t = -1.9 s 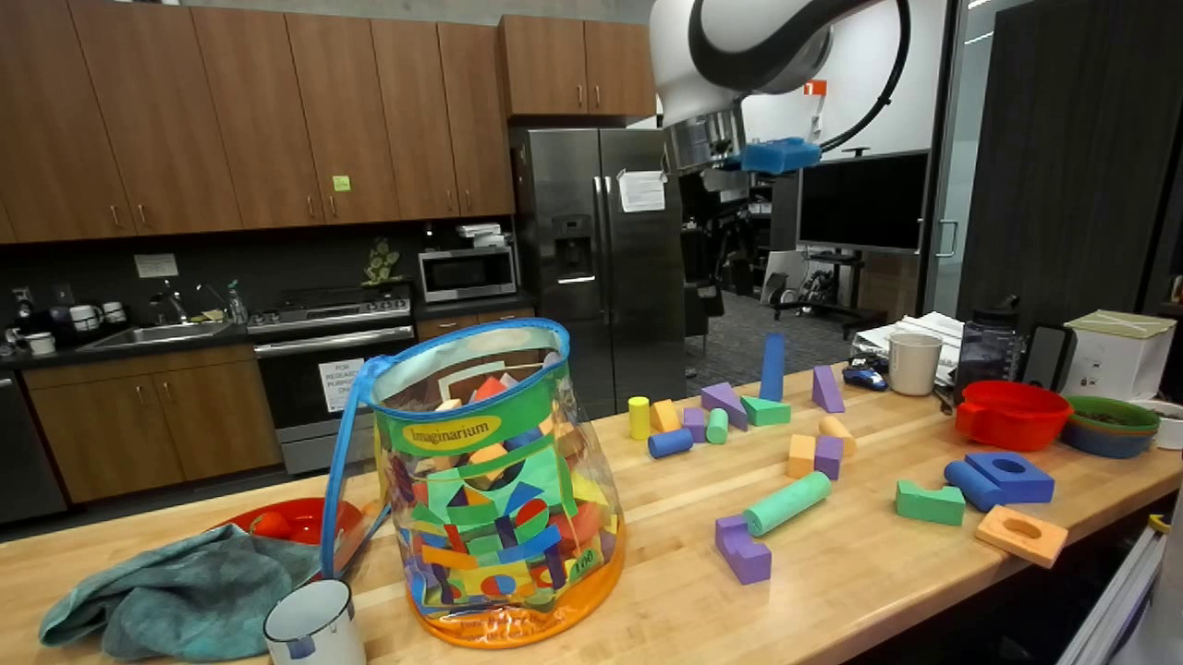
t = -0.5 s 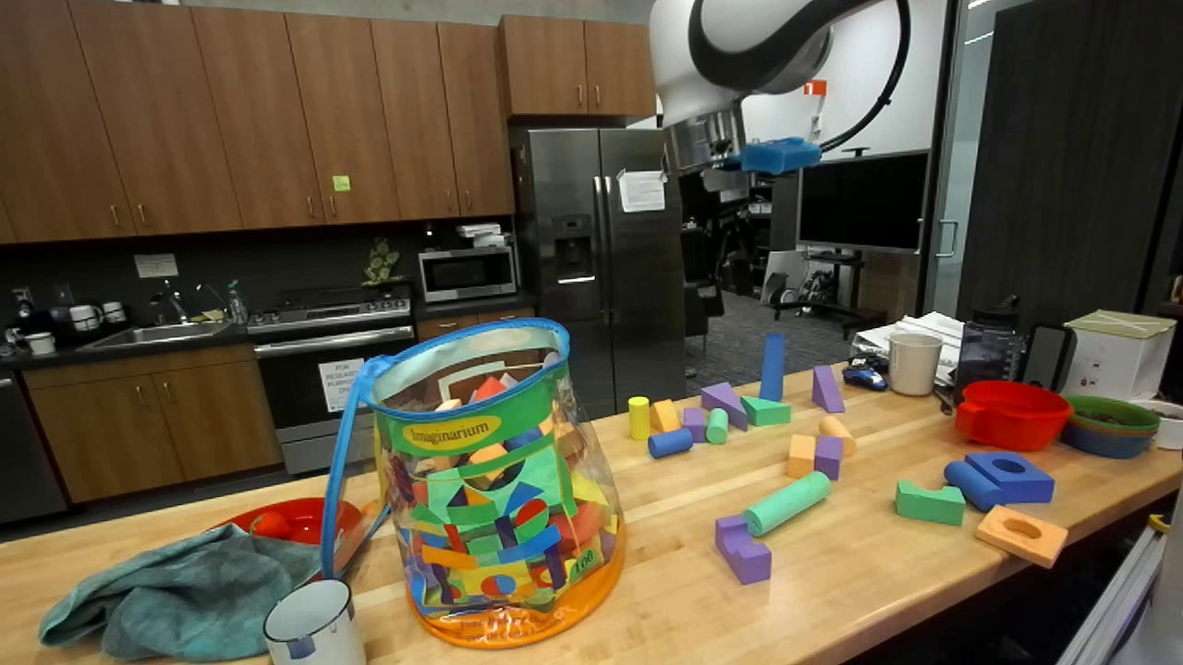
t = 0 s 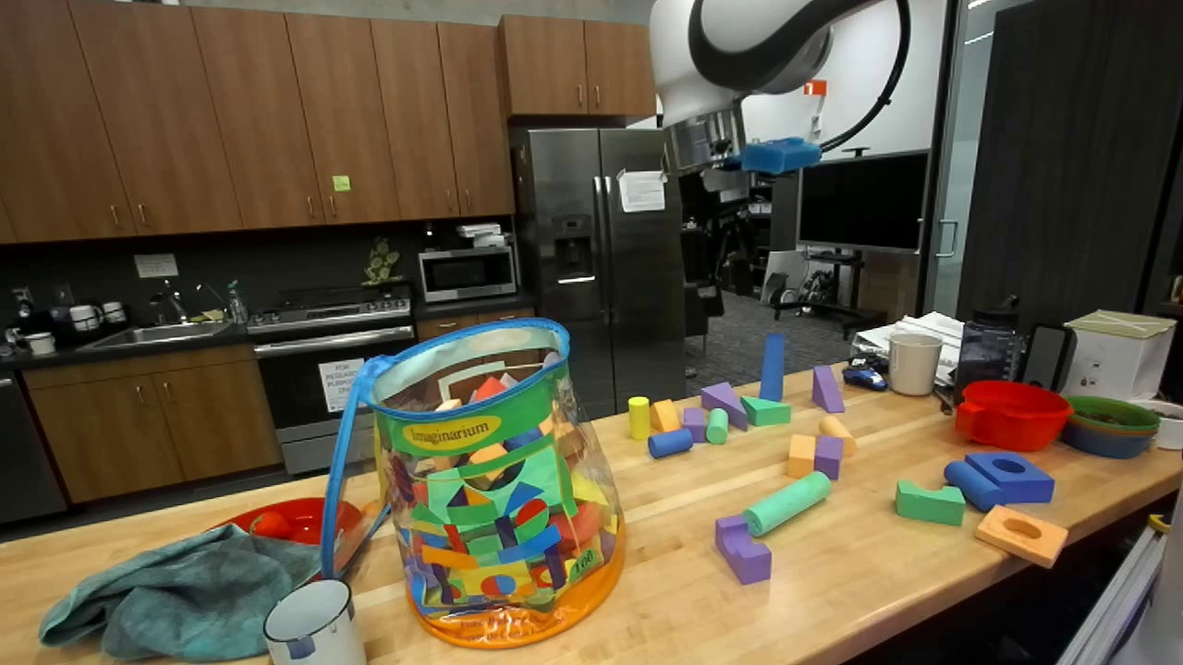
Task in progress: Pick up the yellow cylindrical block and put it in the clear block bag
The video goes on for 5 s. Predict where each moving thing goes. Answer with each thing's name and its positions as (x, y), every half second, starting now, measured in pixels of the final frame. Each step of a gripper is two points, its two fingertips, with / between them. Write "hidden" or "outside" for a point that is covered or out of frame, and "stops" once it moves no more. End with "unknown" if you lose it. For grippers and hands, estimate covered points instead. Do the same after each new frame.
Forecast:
gripper: (745, 297)/(717, 317) (745, 297)/(717, 317) (718, 270)/(687, 284) (670, 234)/(633, 239) (667, 235)/(631, 240) (663, 248)/(626, 254) (658, 288)/(621, 296) (683, 301)/(648, 313) (691, 325)/(657, 341) (683, 338)/(650, 357) (681, 339)/(648, 357)

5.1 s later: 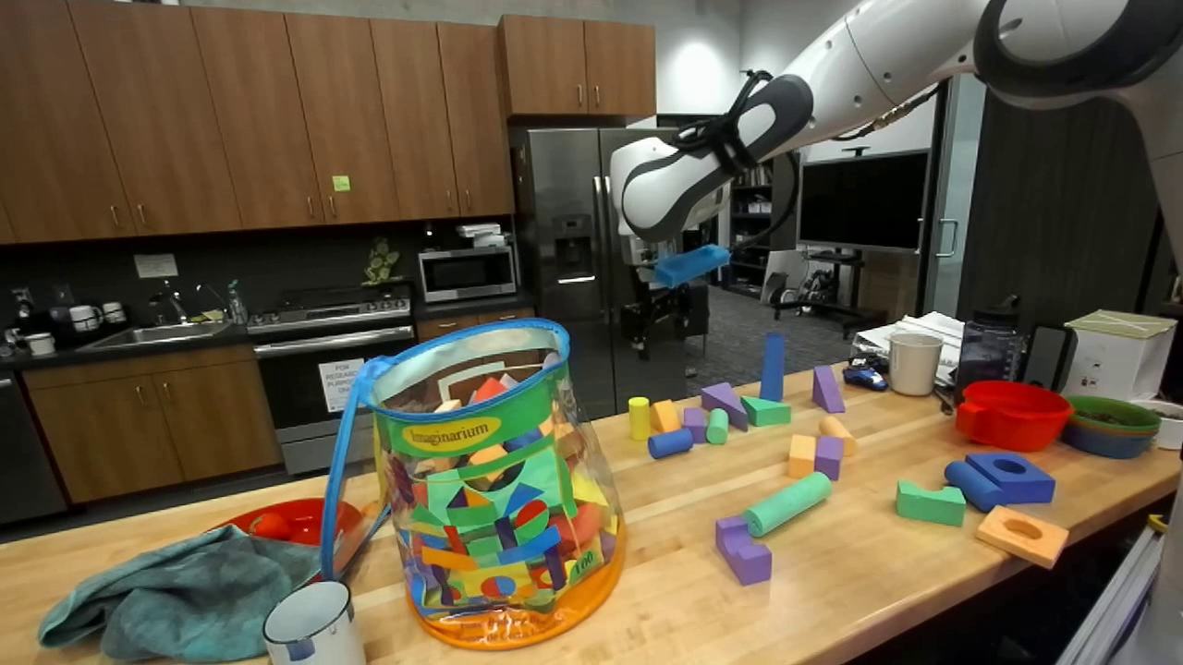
yellow cylindrical block: (640, 419) (640, 419) (640, 419) (640, 419) (640, 420) (642, 420) (645, 416) (650, 417) (640, 395) (627, 366) (602, 306)
gripper: (681, 341)/(648, 359) (669, 381)/(637, 400) (651, 397)/(620, 414) (656, 386)/(625, 404) (655, 392)/(623, 410) (661, 398)/(631, 417) (650, 402)/(636, 411) (651, 402)/(637, 411) (672, 385)/(660, 396) (646, 366)/(634, 377) (600, 287)/(586, 297)

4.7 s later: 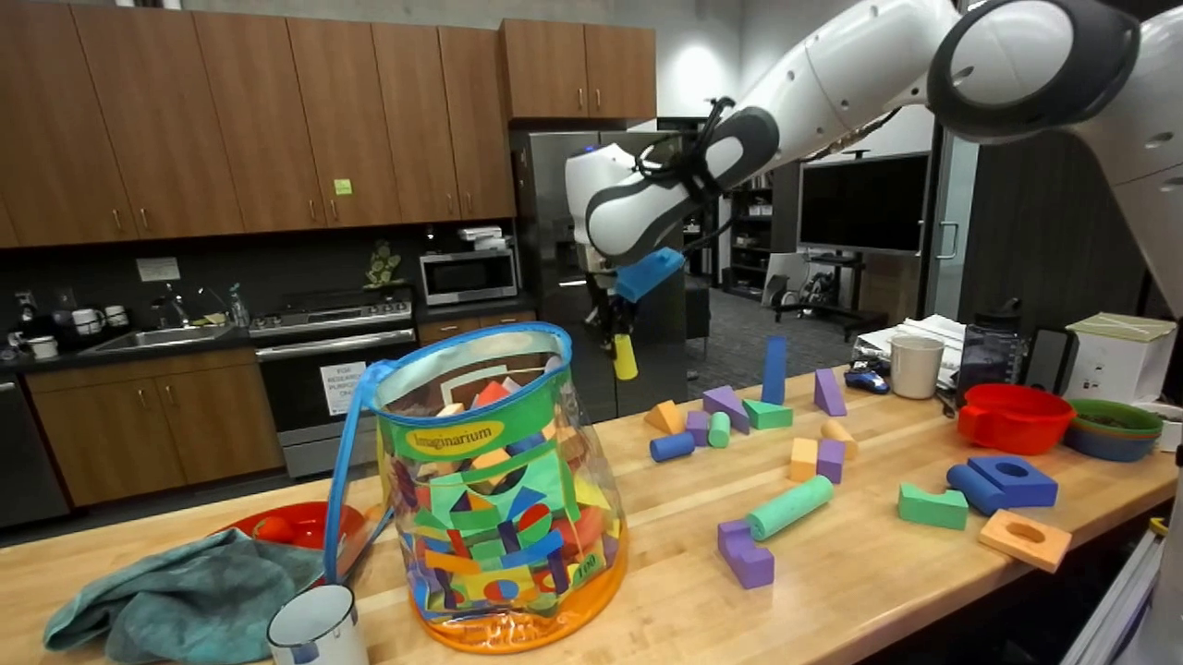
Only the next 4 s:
yellow cylindrical block: (623, 357) (592, 280) (560, 292) (527, 325) hidden hidden hidden hidden hidden
gripper: (626, 341)/(614, 352) (593, 267)/(579, 277) (564, 278)/(551, 286) (526, 310)/(514, 318) (548, 322)/(529, 338) (539, 293)/(510, 307) (560, 262)/(527, 268) (631, 275)/(598, 285) (695, 294)/(665, 316)

